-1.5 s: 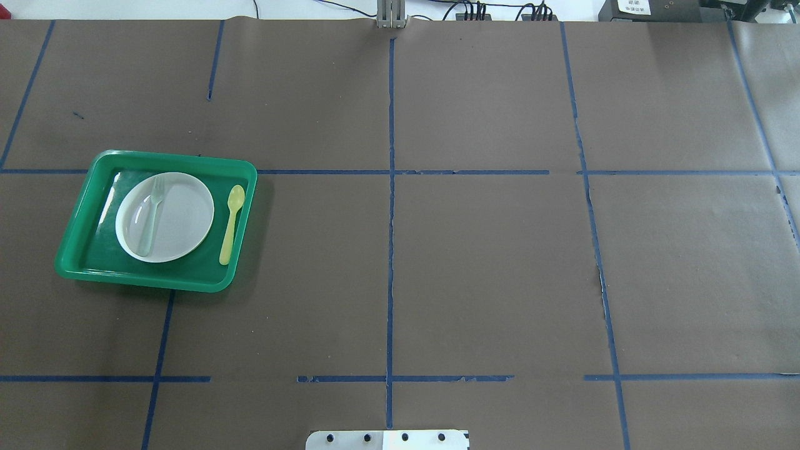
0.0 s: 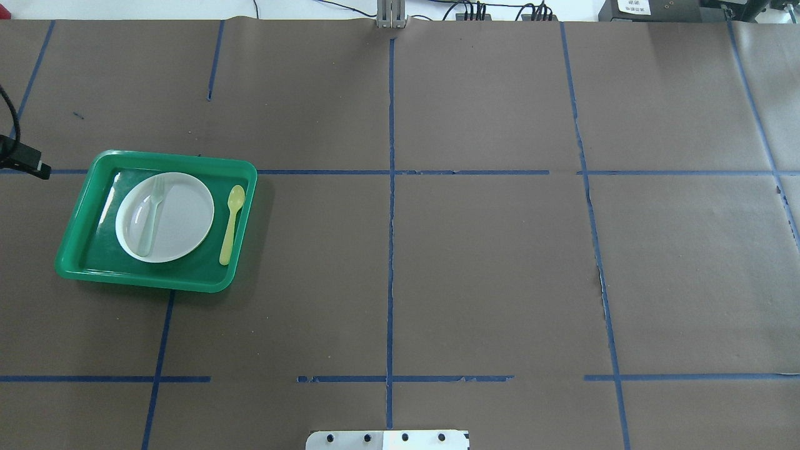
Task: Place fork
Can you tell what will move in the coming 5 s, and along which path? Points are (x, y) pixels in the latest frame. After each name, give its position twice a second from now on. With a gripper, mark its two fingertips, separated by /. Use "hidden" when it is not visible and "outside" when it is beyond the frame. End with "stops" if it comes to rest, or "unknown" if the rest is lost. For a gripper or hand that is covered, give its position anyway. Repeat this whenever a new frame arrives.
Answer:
pale green plastic fork: (152, 215) (152, 215) (152, 215) (152, 215) (152, 215) (152, 215) (152, 212) (134, 200) (103, 204) (105, 212) (109, 212)
robot's left gripper: outside/(46, 174) (79, 182)/(129, 186) (117, 204)/(162, 207) (125, 212)/(168, 216) (130, 215)/(167, 218) (143, 217)/(158, 219) (150, 215)/(158, 215) (134, 200)/(141, 201) (101, 203)/(108, 205) (88, 207)/(104, 209) (47, 172)/(94, 180)

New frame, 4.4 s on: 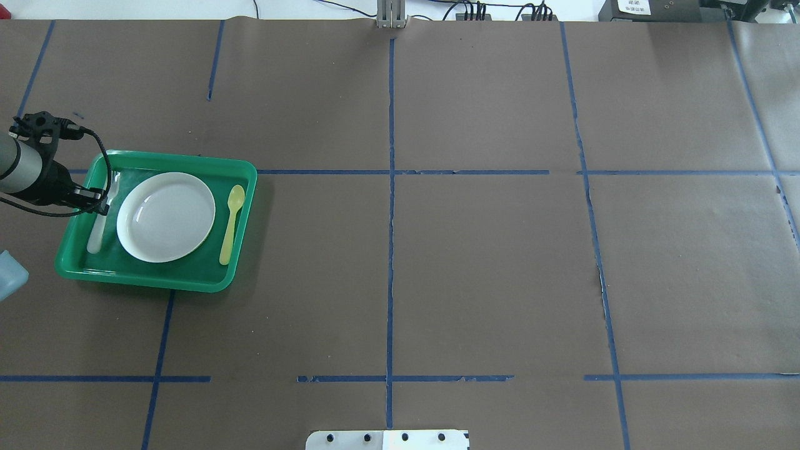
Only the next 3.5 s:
robot's left gripper: (92, 208)/(102, 209) (58, 185)/(102, 191) outside/(23, 143) outside outside outside outside outside

